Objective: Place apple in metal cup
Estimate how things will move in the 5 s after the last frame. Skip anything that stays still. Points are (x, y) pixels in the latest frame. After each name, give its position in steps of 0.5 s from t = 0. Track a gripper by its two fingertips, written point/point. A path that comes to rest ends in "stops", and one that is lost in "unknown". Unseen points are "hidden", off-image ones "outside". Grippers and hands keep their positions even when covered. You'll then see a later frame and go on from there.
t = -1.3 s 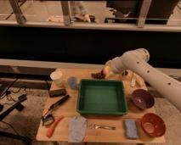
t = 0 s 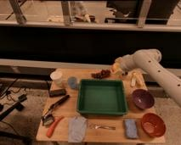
red-yellow apple: (115, 69) (119, 67) (119, 67) (120, 68) (120, 68) (121, 68) (122, 69) (122, 69) stops
robot's right gripper: (114, 69)/(115, 62) (118, 68)/(120, 61) (117, 68)/(119, 61) (118, 68)/(121, 62) (118, 68)/(121, 62) (119, 68)/(121, 62) (121, 68)/(123, 62) (121, 69)/(124, 63) stops

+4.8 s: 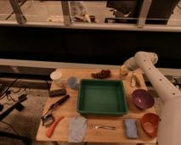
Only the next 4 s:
robot's right gripper: (121, 70)/(124, 64) (121, 70)/(123, 64) (120, 71)/(124, 63) (120, 74)/(125, 60) stops

